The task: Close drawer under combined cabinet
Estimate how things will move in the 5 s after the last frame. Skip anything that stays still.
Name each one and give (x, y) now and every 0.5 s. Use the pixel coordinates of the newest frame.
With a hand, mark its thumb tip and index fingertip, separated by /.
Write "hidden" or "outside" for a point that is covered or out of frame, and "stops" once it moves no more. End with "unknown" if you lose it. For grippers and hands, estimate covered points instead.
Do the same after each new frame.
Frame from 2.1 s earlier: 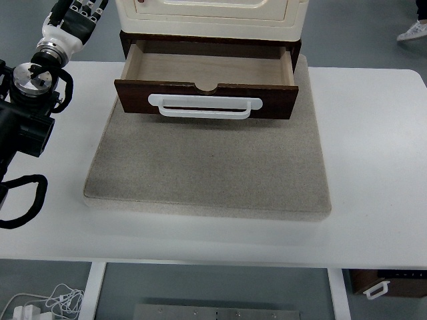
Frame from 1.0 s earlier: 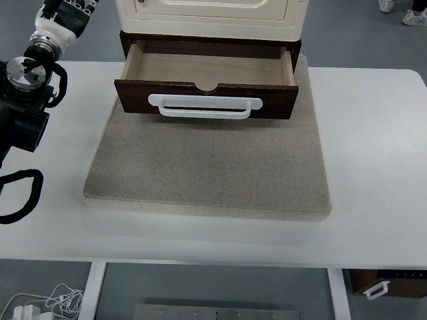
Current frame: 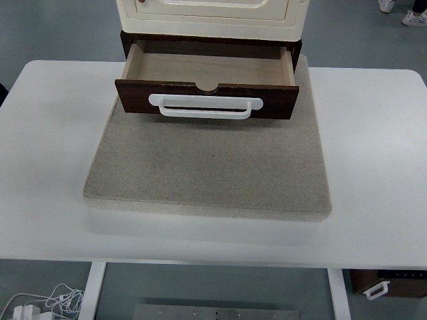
dark wooden drawer with white handle: (207, 81) (207, 81) (207, 81) (207, 81) (207, 81) (207, 81) (207, 81) (207, 78) (207, 73) (208, 69) (209, 65)
black and white robot hand: outside outside outside (269, 81)/(287, 34) (240, 195)/(288, 145) (199, 209)/(241, 172) (193, 182)/(229, 145) (189, 167)/(222, 131) (190, 154)/(220, 119) (193, 142)/(219, 107) (195, 134)/(217, 100)

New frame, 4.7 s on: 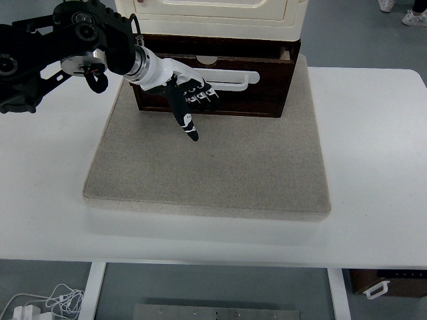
black and white robot hand: (196, 139)/(221, 104) (194, 131)/(215, 97) (191, 126)/(211, 92) (191, 123)/(209, 90) (211, 114)/(236, 75) (242, 99)/(278, 51) outside outside outside outside (37, 0)/(56, 0)

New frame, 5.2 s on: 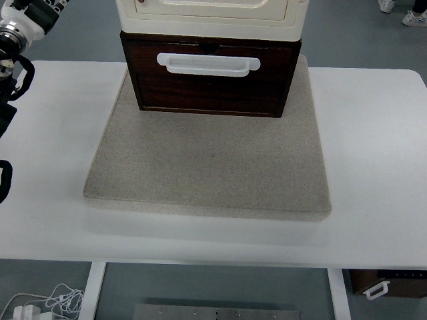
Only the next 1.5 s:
black and white robot hand: (37, 0)/(56, 0) (64, 0)/(75, 0) (60, 0)/(72, 0) (57, 0)/(69, 0)

